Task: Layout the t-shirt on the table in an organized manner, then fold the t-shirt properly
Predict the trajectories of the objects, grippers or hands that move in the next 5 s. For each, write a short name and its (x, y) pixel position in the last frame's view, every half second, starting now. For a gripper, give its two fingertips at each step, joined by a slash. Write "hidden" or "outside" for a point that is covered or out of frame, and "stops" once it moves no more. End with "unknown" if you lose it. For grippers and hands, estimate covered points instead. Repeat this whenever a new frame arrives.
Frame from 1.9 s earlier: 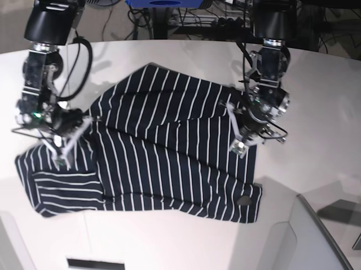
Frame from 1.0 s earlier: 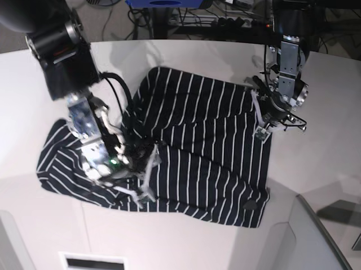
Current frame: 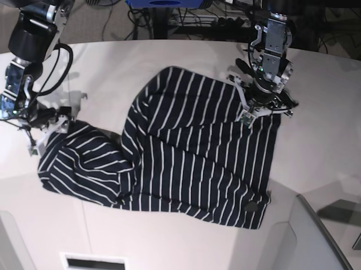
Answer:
navy striped t-shirt: (179, 150) (178, 148) (181, 147) (189, 149) (191, 149) (191, 149) (191, 149) (191, 149) (191, 149) (180, 146) (166, 141)
robot's left gripper: (250, 110)/(249, 110) (255, 110)/(255, 110) (261, 111)/(261, 111) (270, 110)/(270, 110) (270, 111)/(269, 111) (270, 113)/(269, 113) (269, 110)/(269, 110) (270, 110)/(269, 110) (279, 110)/(279, 110) (277, 110)/(277, 110) (278, 108)/(277, 107)
robot's right gripper: (73, 132)/(53, 131) (56, 124)/(55, 124) (43, 173)/(42, 173) (88, 221)/(86, 221) (69, 229)/(47, 228) (86, 156)/(67, 155) (85, 169)/(80, 168) (69, 166)/(66, 165) (83, 165)/(71, 163) (59, 161)/(58, 161) (114, 192)/(114, 192)

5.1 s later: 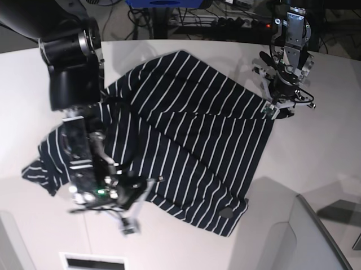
navy striped t-shirt: (164, 141) (164, 141) (164, 141) (158, 142) (169, 145) (178, 147) (178, 147) (179, 147) (186, 144) (188, 139) (183, 138)
robot's left gripper: (277, 105)/(277, 105) (276, 102)/(276, 102) (277, 114)/(276, 113) (276, 111)/(276, 111) (276, 109)/(276, 109) (278, 106)/(278, 106) (281, 106)/(281, 106) (283, 106)/(283, 106) (289, 108)/(289, 108) (295, 115)/(295, 115) (300, 118)/(299, 117)
robot's right gripper: (136, 195)/(136, 195) (92, 149)/(64, 145) (88, 124)/(70, 116) (73, 126)/(72, 125) (140, 173)/(139, 173) (140, 176)/(114, 178) (123, 130)/(101, 124) (130, 136)/(116, 132) (81, 125)/(80, 124) (42, 129)/(41, 129) (50, 145)/(49, 145)

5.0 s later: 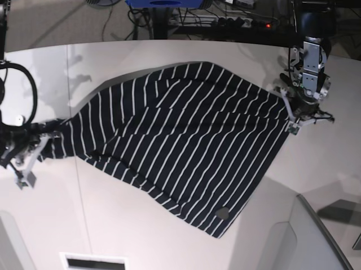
navy striped t-shirt: (183, 138) (185, 140) (200, 159) (205, 163) (201, 163) (201, 163) (199, 161) (193, 159) (190, 156) (188, 152) (177, 134)
robot's left gripper: (300, 118)/(299, 117) (260, 106)/(260, 106) (282, 102)/(282, 102) (290, 108)/(289, 108) (311, 118)/(310, 117) (306, 117)/(306, 117) (307, 112)/(307, 112) (307, 116)/(307, 116) (256, 153)/(256, 153) (270, 157)/(270, 157) (281, 150)/(281, 150)
robot's right gripper: (50, 145)/(49, 145) (70, 175)/(68, 175) (93, 210)/(92, 210) (117, 230)/(106, 229) (102, 163)/(84, 164) (129, 171)/(113, 170) (131, 165)/(117, 164) (104, 161)/(103, 161) (97, 143)/(96, 143) (77, 127)/(76, 127) (35, 91)/(34, 91)

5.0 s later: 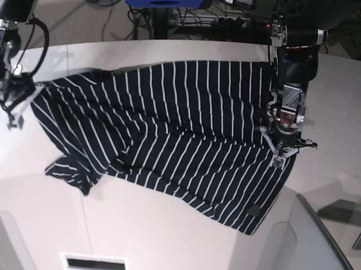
navy striped t-shirt: (177, 134) (175, 127) (176, 127) (176, 127) (178, 124) (172, 120) (165, 118) (163, 117) (161, 116) (164, 128) (160, 140)
robot's left gripper: (281, 150)/(281, 150) (282, 150)/(281, 150) (286, 152)/(285, 152) (284, 121)/(284, 121) (291, 111)/(290, 111) (296, 108)/(295, 108) (294, 110)/(294, 110) (292, 114)/(292, 114) (283, 120)/(283, 120) (279, 141)/(279, 141) (278, 166)/(278, 166)
robot's right gripper: (35, 91)/(34, 91) (47, 58)/(46, 58) (37, 120)/(22, 120) (59, 128)/(43, 128) (59, 120)/(55, 120) (32, 99)/(31, 98) (10, 88)/(9, 88) (21, 99)/(4, 99) (54, 96)/(53, 96) (67, 139)/(66, 139) (60, 188)/(59, 188)

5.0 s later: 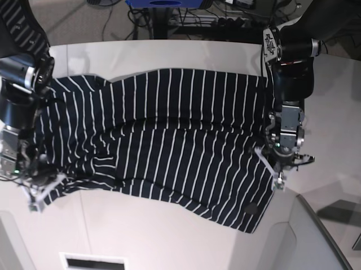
navy striped t-shirt: (160, 140) (160, 140) (160, 140) (160, 140) (161, 142) (161, 145) (161, 147) (159, 147) (159, 146) (159, 146) (158, 137)
robot's left gripper: (278, 166)/(278, 166) (285, 117)/(285, 117) (291, 100)/(291, 100) (286, 119)/(286, 119) (270, 121)/(270, 121) (272, 121)/(272, 121) (273, 120)/(273, 120) (274, 120)/(274, 120) (279, 119)/(279, 119) (281, 118)/(281, 118) (282, 115)/(281, 115)
robot's right gripper: (60, 188)/(59, 188) (55, 115)/(37, 117) (93, 78)/(72, 77) (90, 90)/(75, 85) (83, 83)/(82, 82) (47, 88)/(46, 88) (82, 142)/(79, 140) (45, 105)/(29, 90) (82, 86)/(66, 74) (115, 88)/(99, 79) (85, 55)/(84, 54)

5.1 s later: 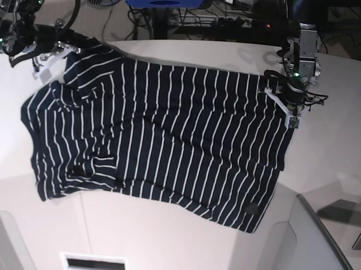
robot's left gripper: (282, 113)/(281, 113) (278, 110)/(278, 110) (279, 112)/(278, 111) (283, 110)/(283, 109) (285, 112)/(285, 112) (282, 119)/(282, 119) (284, 121)/(284, 121) (286, 121)/(286, 121) stops
robot's right gripper: (85, 49)/(85, 48) (102, 29)/(99, 26) (49, 99)/(39, 89) (41, 99)/(40, 98) (22, 108)/(22, 108) (33, 133)/(32, 133) (45, 166)/(44, 166) (11, 146)/outside (50, 75)/(30, 68) (45, 68)/(43, 68) (55, 90)/(53, 89)

